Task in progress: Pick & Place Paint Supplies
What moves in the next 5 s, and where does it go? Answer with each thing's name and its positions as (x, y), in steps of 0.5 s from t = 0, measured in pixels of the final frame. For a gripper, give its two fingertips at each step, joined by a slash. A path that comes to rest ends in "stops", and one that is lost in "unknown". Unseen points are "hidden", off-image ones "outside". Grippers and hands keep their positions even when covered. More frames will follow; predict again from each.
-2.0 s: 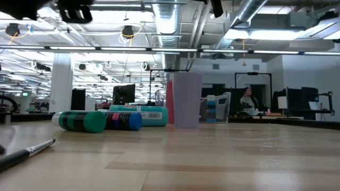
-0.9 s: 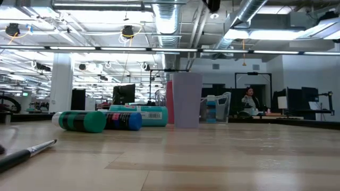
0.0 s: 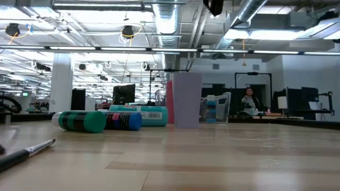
robot's left gripper: outside outside outside outside outside (22, 48)/(22, 48) (94, 18)/(94, 18) outside outside outside outside

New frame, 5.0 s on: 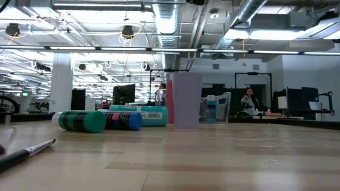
small black brush: hidden hidden hidden hidden hidden hidden hidden (195, 37) (198, 45) (200, 56) (194, 66)
robot's left gripper: outside outside outside outside outside outside outside (137, 25)/(143, 7) (137, 30)/(143, 13) (136, 30)/(142, 13) (135, 30)/(141, 12)
robot's right gripper: outside outside outside outside outside outside (212, 7)/(212, 7) (194, 26)/(194, 26) (193, 30)/(193, 30) (195, 41)/(195, 41) (189, 51)/(190, 51)

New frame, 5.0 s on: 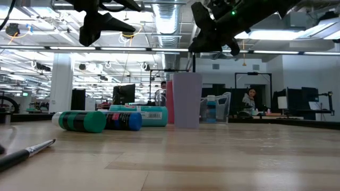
robot's left gripper: (135, 30)/(141, 12) (135, 30)/(140, 12) (135, 31)/(140, 13) (135, 31)/(140, 13) (134, 27)/(139, 7) outside outside outside outside outside outside
robot's right gripper: (189, 51)/(190, 51) (188, 50)/(190, 52) (183, 35)/(185, 37) (170, 3)/(172, 6) outside outside outside outside outside outside outside

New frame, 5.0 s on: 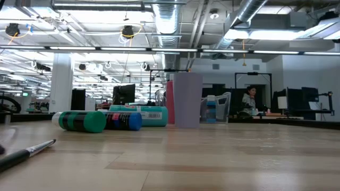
thin black brush with silver ferrule: (19, 156) (19, 156) (19, 156) (19, 156) (19, 156) (20, 156) (47, 160) (164, 156) (247, 150) (271, 146) (278, 144)
thick black brush with silver ferrule: (1, 150) (1, 150) (1, 150) (1, 150) (1, 150) (3, 152) (31, 157) (143, 154) (222, 150) (238, 147) (240, 147)
robot's left gripper: outside outside outside outside outside outside outside (129, 164)/(129, 164) (169, 136)/(169, 136) (159, 33)/(159, 33) outside
robot's right gripper: outside outside outside outside outside outside outside outside outside outside (240, 47)/(240, 47)

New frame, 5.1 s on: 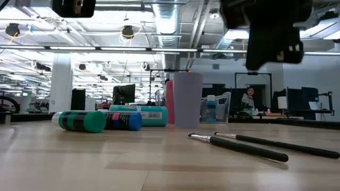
thin black brush with silver ferrule: (278, 144) (277, 144) (277, 144) (277, 144) (277, 144) (277, 144) (277, 144) (257, 123) (227, 90) (198, 58) (181, 47)
robot's right gripper: (248, 70)/(248, 70) (231, 108)/(239, 114) (215, 108)/(227, 115) (219, 124)/(231, 129) (218, 124)/(228, 129) (216, 123)/(226, 127) (217, 143)/(227, 144) (229, 148)/(231, 148) (199, 113)/(199, 113) (173, 62)/(173, 62) (175, 13)/(175, 13)

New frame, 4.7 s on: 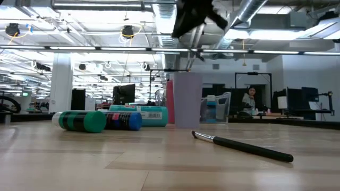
thin black brush with silver ferrule: (188, 47) (177, 46) (176, 51) (188, 62) (190, 65) hidden hidden hidden hidden hidden hidden
robot's right gripper: (174, 39)/(174, 39) (169, 16)/(169, 16) (176, 29)/(176, 29) (186, 50)/(186, 50) (185, 49)/(189, 51) (182, 44)/(191, 50) (183, 3)/(190, 16) outside outside (197, 58)/(207, 65) (199, 123)/(222, 124)

